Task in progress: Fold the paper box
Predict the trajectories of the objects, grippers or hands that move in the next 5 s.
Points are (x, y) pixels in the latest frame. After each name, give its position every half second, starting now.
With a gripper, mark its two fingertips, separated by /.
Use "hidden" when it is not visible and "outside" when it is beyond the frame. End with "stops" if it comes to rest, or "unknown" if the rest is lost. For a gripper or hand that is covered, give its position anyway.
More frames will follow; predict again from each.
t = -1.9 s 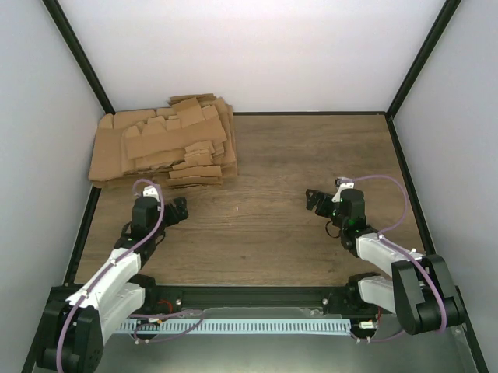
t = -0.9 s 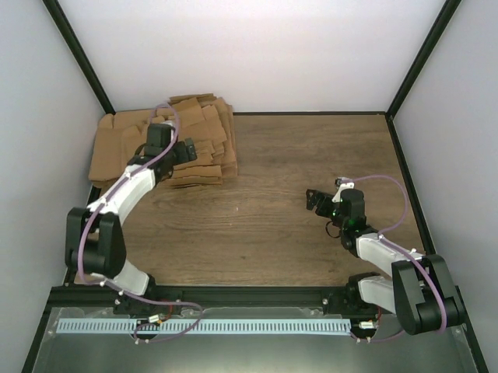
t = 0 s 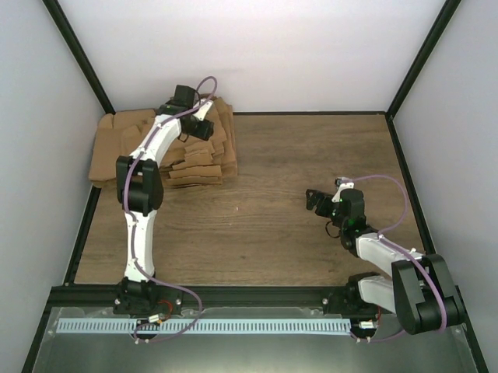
flat brown cardboard box blank: (181, 135) (181, 135) (181, 135) (181, 134) (181, 131) (178, 124) (175, 112) (217, 185) (232, 211) stops
robot's left gripper: (197, 128)/(210, 132) (216, 135)/(229, 143) (207, 129)/(222, 137) (211, 131)/(227, 141) (214, 135)/(215, 136) (201, 105)/(202, 106) (184, 89)/(185, 89) (241, 178)/(248, 182) (223, 185)/(249, 193) (176, 197)/(203, 191) (175, 207)/(199, 198)
robot's right gripper: (307, 191)/(330, 197) (307, 191)/(330, 197) (307, 191)/(330, 197) (307, 192)/(330, 197) (307, 192)/(330, 198) (307, 192)/(330, 198) (307, 192)/(330, 198) (307, 192)/(330, 198) (298, 183)/(319, 190) (287, 202)/(305, 208) (280, 219)/(296, 225)

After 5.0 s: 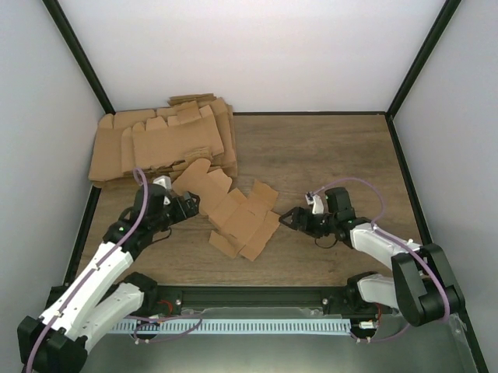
flat brown cardboard box blank: (233, 211) (233, 211) (233, 211) (230, 205) (227, 202) (237, 210) (237, 211) (238, 211) (242, 211) (259, 214) (258, 217)
robot's left gripper: (175, 207)/(199, 198) (168, 205)/(186, 190) (167, 202)/(186, 189) (166, 197)/(186, 185) (187, 185)/(207, 182) (222, 183)/(239, 188) (240, 168)/(251, 186) (250, 157)/(255, 178) (257, 175)/(257, 175) (253, 173)/(253, 173) (230, 188)/(230, 188)
robot's right gripper: (279, 220)/(295, 226) (273, 230)/(287, 236) (272, 234)/(281, 238) (270, 229)/(270, 229) (271, 206)/(271, 206) (281, 210)/(282, 210) (281, 210)/(281, 210) (280, 209)/(281, 209) (279, 208)/(281, 208) (281, 192)/(300, 188) (284, 186)/(308, 184)

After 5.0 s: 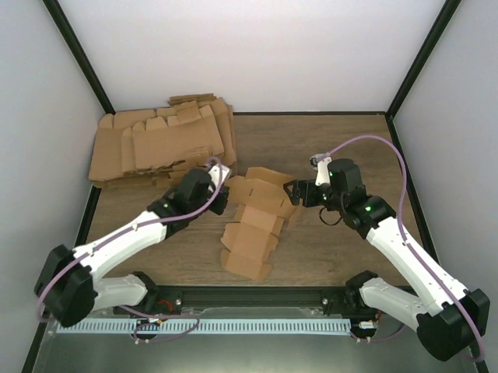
flat brown cardboard box blank: (258, 217) (255, 196) (263, 201) (275, 209) (279, 211) (277, 211) (263, 211) (256, 212) stops
robot's left gripper: (228, 188)/(228, 188) (209, 194)/(209, 194) (219, 207)/(220, 207) (229, 211)/(230, 212) (233, 212)/(234, 212) (230, 213)/(231, 214) (224, 212)/(234, 219) (196, 192)/(223, 195) (190, 179)/(217, 178) (203, 182)/(223, 183) (213, 182)/(226, 184)
robot's right gripper: (284, 186)/(307, 184) (272, 193)/(292, 193) (272, 180)/(288, 191) (274, 173)/(287, 188) (269, 172)/(283, 187) (266, 164)/(276, 175) (265, 176)/(265, 177) (268, 193)/(270, 194) (268, 200)/(275, 201) (278, 230)/(278, 230) (282, 240)/(282, 240)

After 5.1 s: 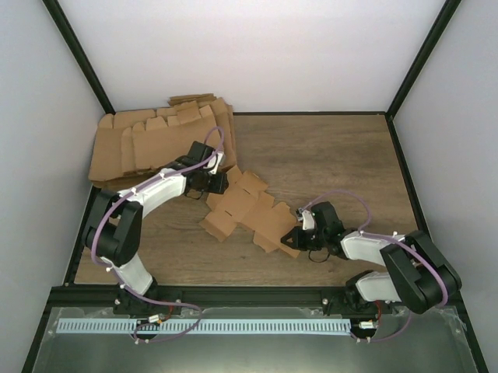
flat brown cardboard box blank: (253, 212) (252, 211) (252, 211) (253, 212) (257, 215) (263, 219) (271, 224) (271, 224) (268, 223) (263, 224) (263, 225)
robot's left gripper: (216, 183)/(227, 185) (218, 186)/(226, 188) (208, 185)/(218, 187) (219, 190)/(219, 190) (231, 187)/(231, 187) (239, 192)/(239, 193) (246, 196)/(246, 197) (249, 203)/(249, 203) (250, 201)/(263, 213) (239, 190)/(261, 204) (244, 199)/(260, 212)
robot's right gripper: (282, 240)/(282, 240) (280, 240)/(280, 240) (280, 240)/(280, 240) (279, 239)/(280, 239) (271, 215)/(276, 215) (266, 186)/(272, 193) (259, 177)/(265, 185) (260, 183)/(263, 189) (260, 190)/(261, 191) (263, 196)/(263, 197) (263, 198)/(264, 198)

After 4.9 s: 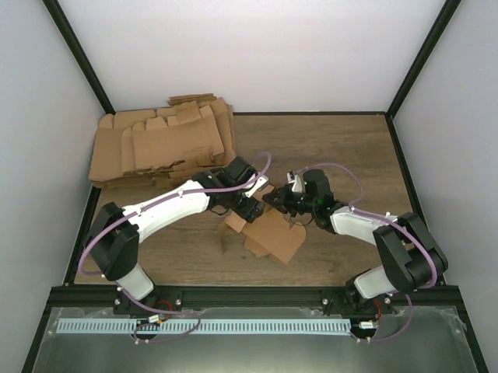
robot's left gripper: (244, 199)/(261, 213) (241, 197)/(259, 211) (238, 197)/(254, 209) (241, 201)/(254, 211) (240, 205)/(253, 215) (241, 206)/(254, 216) (243, 205)/(256, 216) (246, 205)/(259, 215) (244, 210)/(257, 219) stops
robot's right gripper: (263, 198)/(264, 198) (263, 198)/(264, 199) (263, 199)/(264, 199) (263, 199)/(266, 201) (270, 193)/(277, 195) (267, 179)/(275, 178) (263, 186)/(269, 186) (263, 194)/(266, 193) (265, 205)/(267, 205) (270, 204)/(270, 204) (270, 205)/(272, 205)

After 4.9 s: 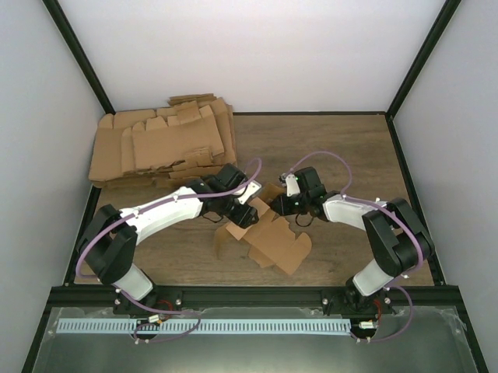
flat brown cardboard box blank: (266, 231) (266, 231) (266, 232) (267, 232) (267, 232) (267, 232) (267, 232) (267, 232) (269, 233) (271, 237) (273, 239)
robot's right gripper: (270, 205)/(273, 205) (271, 205)/(271, 205) (272, 207)/(272, 207) (266, 209)/(267, 209) (268, 206)/(272, 205) (278, 198)/(289, 196) (280, 198)/(285, 197) (278, 200)/(278, 200) (274, 205)/(274, 205) (274, 219)/(274, 219) (268, 223)/(280, 222)

